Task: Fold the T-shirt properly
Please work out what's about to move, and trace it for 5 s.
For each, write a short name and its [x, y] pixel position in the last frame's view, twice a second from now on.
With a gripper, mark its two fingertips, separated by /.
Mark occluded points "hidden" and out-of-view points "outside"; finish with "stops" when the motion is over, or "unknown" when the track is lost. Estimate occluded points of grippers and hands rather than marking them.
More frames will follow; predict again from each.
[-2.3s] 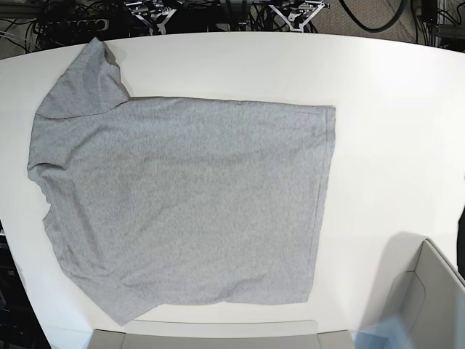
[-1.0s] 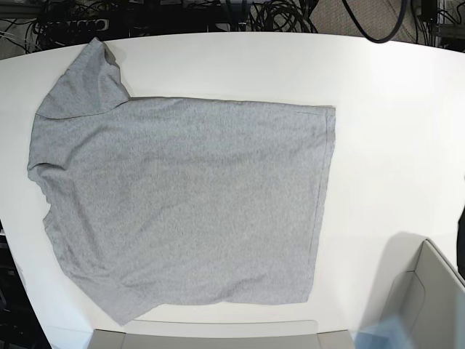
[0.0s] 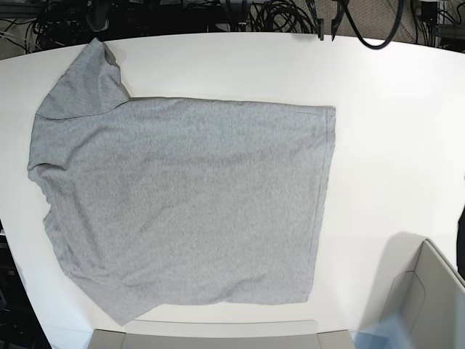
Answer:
grey T-shirt: [177, 193] [177, 193] [177, 193] [177, 193] [177, 193] [177, 193] [187, 184] [200, 173] [213, 162] [216, 171] [216, 183]
robot's left gripper: [327, 27]/[318, 26] [327, 31]/[317, 30] [329, 51]/[318, 50] [332, 61]/[321, 60] [333, 107]/[322, 109] [340, 110]/[333, 114] [317, 117]/[310, 120] [332, 108]/[331, 108] [370, 76]/[369, 77] [370, 92]/[369, 92] [369, 136]/[368, 136]
robot's right gripper: [94, 30]/[84, 30] [50, 50]/[42, 45] [60, 79]/[52, 73] [75, 81]/[68, 75] [104, 83]/[98, 78] [104, 83]/[98, 78] [104, 83]/[98, 78] [98, 72]/[97, 72] [93, 62]/[93, 62] [98, 85]/[97, 84] [104, 134]/[103, 134]

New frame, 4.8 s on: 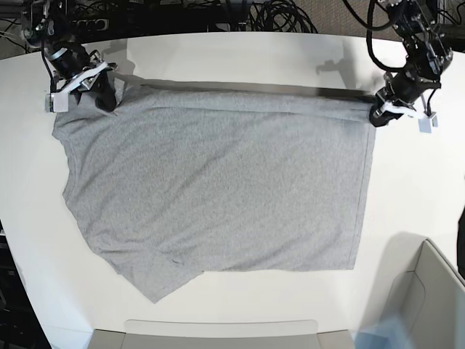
grey T-shirt: [216, 179] [216, 188] [214, 198] [214, 200] [214, 200] [214, 201] [214, 202] [214, 202] [212, 202] [236, 182] [244, 165]
robot's left gripper: [370, 118]/[369, 119] [360, 155]/[359, 155] [356, 177]/[355, 177] [357, 190]/[356, 190] [361, 196]/[351, 200] [372, 158]/[361, 162] [364, 151]/[354, 154] [337, 143]/[335, 143] [343, 133]/[342, 133] [368, 107]/[367, 108] [387, 74]/[385, 74]
robot's right gripper: [106, 109]/[105, 109] [97, 162]/[96, 162] [87, 186]/[85, 186] [102, 201]/[101, 201] [112, 206]/[95, 208] [86, 155]/[70, 153] [78, 143]/[63, 139] [86, 140]/[80, 139] [75, 141]/[72, 141] [103, 113]/[100, 113] [112, 91]/[109, 91]

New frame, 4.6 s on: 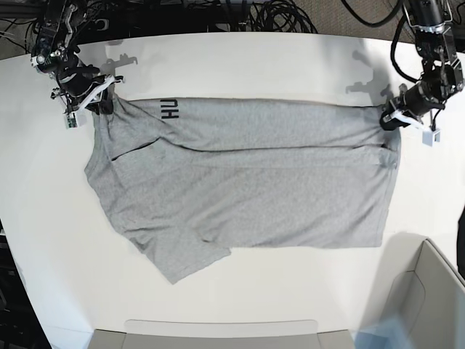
grey T-shirt: [242, 177] [244, 162] [247, 146] [248, 137] [248, 135] [248, 135] stops
robot's left gripper: [378, 100]/[377, 100] [386, 69]/[385, 69] [387, 55]/[386, 55] [390, 48]/[379, 48] [408, 46]/[397, 46] [423, 72]/[411, 72] [375, 136]/[362, 132] [367, 132]/[354, 129] [367, 132]/[354, 130] [366, 131]/[354, 128] [360, 130]/[347, 127]
robot's right gripper: [106, 108]/[103, 109] [113, 86]/[110, 87] [106, 73]/[103, 74] [102, 73]/[89, 76] [97, 88]/[83, 91] [80, 123]/[64, 125] [119, 191]/[104, 195] [124, 167]/[110, 171] [123, 173]/[108, 179] [135, 247]/[117, 251] [162, 222]/[146, 223]

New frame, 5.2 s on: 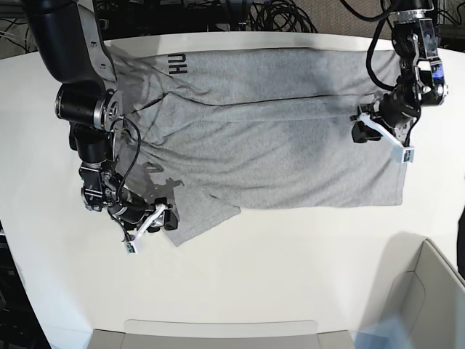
grey T-shirt: [251, 132] [251, 132] [251, 132] [250, 132] [249, 133] [246, 129] [242, 121] [241, 110] [243, 101] [246, 97] [246, 95]
robot's left gripper: [361, 130]/[349, 129] [398, 196]/[384, 199] [397, 191]/[382, 194] [384, 188]/[383, 188] [380, 187]/[379, 188] [395, 175]/[394, 175] [405, 156]/[404, 155] [409, 132]/[408, 132] [405, 115]/[404, 115] [409, 97]/[408, 97] [408, 96]/[406, 96]
robot's right gripper: [170, 222]/[155, 223] [194, 217]/[179, 222] [188, 217]/[173, 221] [179, 218]/[175, 219] [172, 238]/[171, 239] [166, 228]/[165, 229] [156, 216]/[155, 216] [147, 195]/[145, 196] [132, 163]/[131, 164] [132, 127]/[131, 127] [135, 99]/[134, 100]

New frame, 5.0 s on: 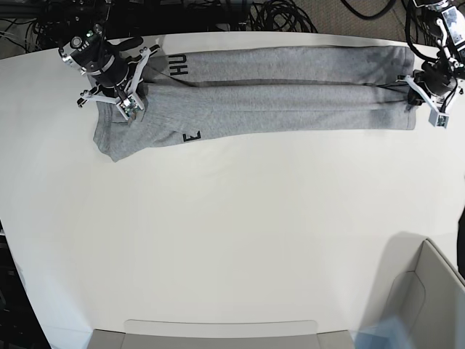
grey T-shirt: [246, 95] [246, 95] [248, 96] [251, 97] [261, 98] [266, 97] stops
robot's left gripper: [408, 96]/[406, 96] [418, 95]/[404, 90] [410, 83]/[396, 78] [393, 90]/[392, 89] [431, 104]/[429, 104] [438, 97]/[429, 95] [447, 87]/[430, 86] [435, 92]/[420, 93] [434, 86]/[419, 87] [430, 92]/[415, 92] [445, 105]/[430, 105]
robot's right gripper: [135, 99]/[134, 100] [140, 95]/[126, 103] [140, 93]/[127, 101] [140, 97]/[126, 104] [140, 97]/[127, 104] [141, 96]/[128, 104] [142, 100]/[129, 107] [143, 93]/[131, 100] [142, 93]/[129, 100] stops

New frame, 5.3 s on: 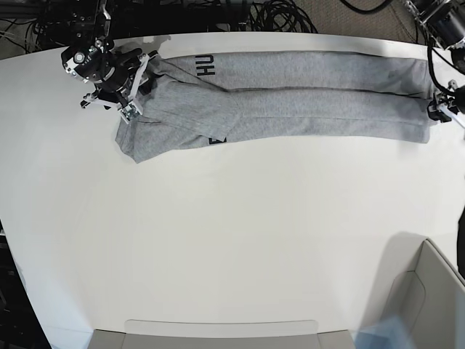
grey T-shirt: [266, 99] [266, 99] [263, 98] [270, 100] [284, 101] [285, 101] [273, 101] [268, 100] stops
robot's left gripper: [443, 104]/[428, 105] [415, 104]/[401, 104] [398, 84]/[395, 83] [424, 107]/[422, 107] [442, 106]/[440, 106] [414, 115]/[411, 113] [359, 112]/[356, 110] [332, 107]/[329, 105] [328, 109]/[314, 97] [347, 110]/[344, 108] [348, 108]/[348, 108]
robot's right gripper: [141, 95]/[128, 102] [141, 96]/[129, 103] [142, 98]/[129, 106] [141, 97]/[128, 104] [142, 94]/[129, 101] [142, 95]/[130, 102] [143, 95]/[130, 102] [143, 95]/[130, 102] [143, 95]/[130, 102] [148, 118]/[134, 126] [139, 119]/[127, 122]

